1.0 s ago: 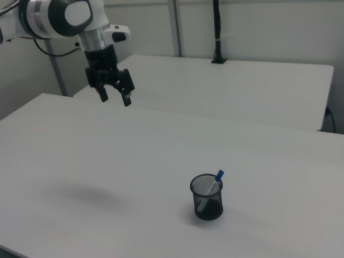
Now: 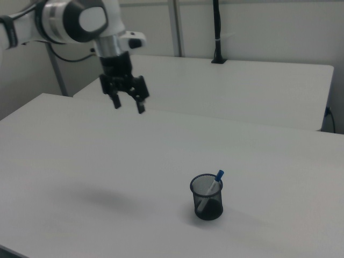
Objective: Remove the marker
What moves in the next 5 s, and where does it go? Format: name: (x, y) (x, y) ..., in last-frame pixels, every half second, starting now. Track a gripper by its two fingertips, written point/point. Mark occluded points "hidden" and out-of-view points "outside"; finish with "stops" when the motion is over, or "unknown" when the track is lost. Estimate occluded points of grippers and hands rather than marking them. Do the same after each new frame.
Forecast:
blue and white marker: (211, 191) (211, 191) (211, 191) (211, 191) (211, 192) (213, 192) (211, 169) (192, 157) (152, 160) (144, 168) (146, 177)
gripper: (140, 111)/(118, 107) (187, 131)/(165, 123) (222, 164)/(202, 154) (225, 178)/(212, 171) (225, 179)/(216, 175) (223, 178)/(219, 176) (226, 158)/(221, 156) (201, 131)/(196, 130) (154, 138)/(149, 137) (146, 160)/(141, 159) (149, 153)/(130, 149)

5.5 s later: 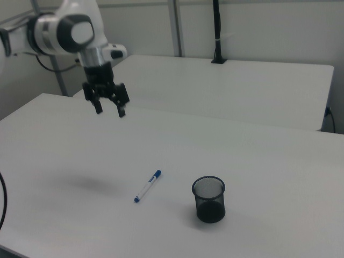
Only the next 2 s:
gripper: (123, 118)/(102, 114) (111, 98)/(90, 95) (112, 101)/(91, 97) stops

